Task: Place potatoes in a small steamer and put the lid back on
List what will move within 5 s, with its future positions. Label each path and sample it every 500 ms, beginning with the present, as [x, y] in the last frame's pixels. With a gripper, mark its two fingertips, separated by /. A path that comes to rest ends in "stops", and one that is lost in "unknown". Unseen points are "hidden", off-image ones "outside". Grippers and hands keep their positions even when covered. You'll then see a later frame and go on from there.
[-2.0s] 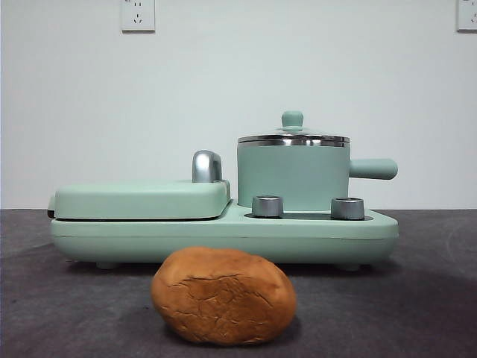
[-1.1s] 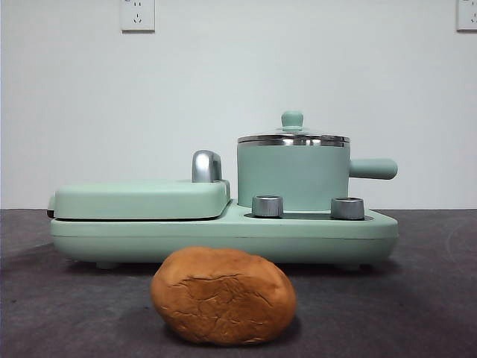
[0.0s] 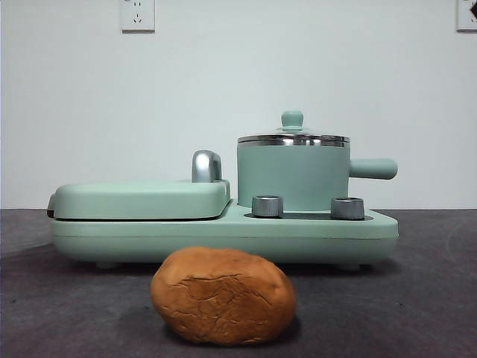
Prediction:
glass lid with green knob: [293, 132] [293, 132] [293, 132] [293, 132] [293, 132] [293, 132] [293, 132] [291, 128] [273, 28] [209, 0] hidden
left gripper: outside outside [201, 20]/[181, 28] [279, 69]/[254, 76] [312, 98]/[287, 102] [314, 115]/[290, 119] [309, 121]/[295, 123] [305, 118]/[295, 119] [286, 10]/[277, 13] outside outside
right gripper: [473, 12]/[476, 16] [466, 13]/[471, 18] [466, 13]/[471, 18] [466, 13]/[471, 18] [466, 13]/[471, 18] [466, 13]/[471, 18] [466, 13]/[471, 18] [466, 13]/[471, 18] [466, 13]/[471, 18] [463, 12]/[470, 16] [450, 7]/[474, 6]

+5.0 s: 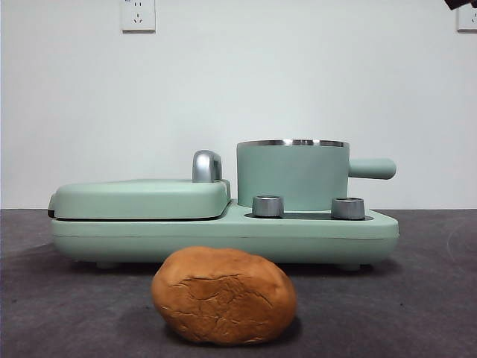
glass lid with green knob: hidden [97, 0] [80, 0] [75, 0] [75, 0] [75, 0] [79, 0] [83, 0] stops
brown potato: [224, 296] [224, 296] [224, 296] [224, 296] [224, 296] [238, 263] [305, 45] [305, 76] [294, 126] hidden hidden
right gripper: [450, 7]/[474, 6] outside [265, 94]/[282, 98] [223, 238]/[248, 221] [216, 302]/[243, 279] [236, 264]/[259, 247] [293, 38]/[324, 28] [293, 69]/[322, 64] [283, 123]/[309, 117] [282, 159]/[304, 155] [277, 37]/[323, 43]

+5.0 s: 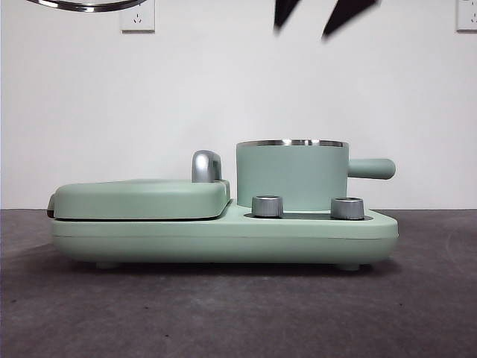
glass lid with green knob: [83, 0] [85, 0] [111, 3] [171, 29] [224, 72] [268, 103] [288, 117] [290, 124] [291, 131] stops
left gripper: outside outside outside outside [240, 50]/[227, 54] [283, 87]/[272, 90] [301, 102]/[291, 105] [303, 111]/[293, 113] [306, 121]/[296, 123] stops

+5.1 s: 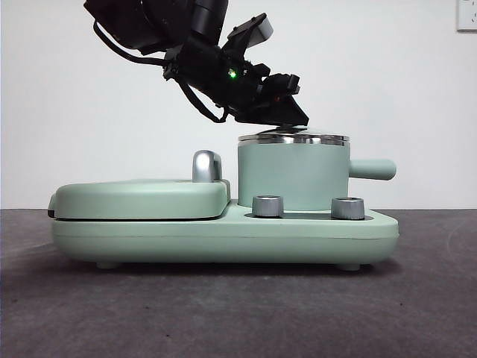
left gripper: [308, 122]/[298, 123] [306, 122]/[295, 123] [298, 91]/[272, 97] outside outside outside outside outside outside outside outside

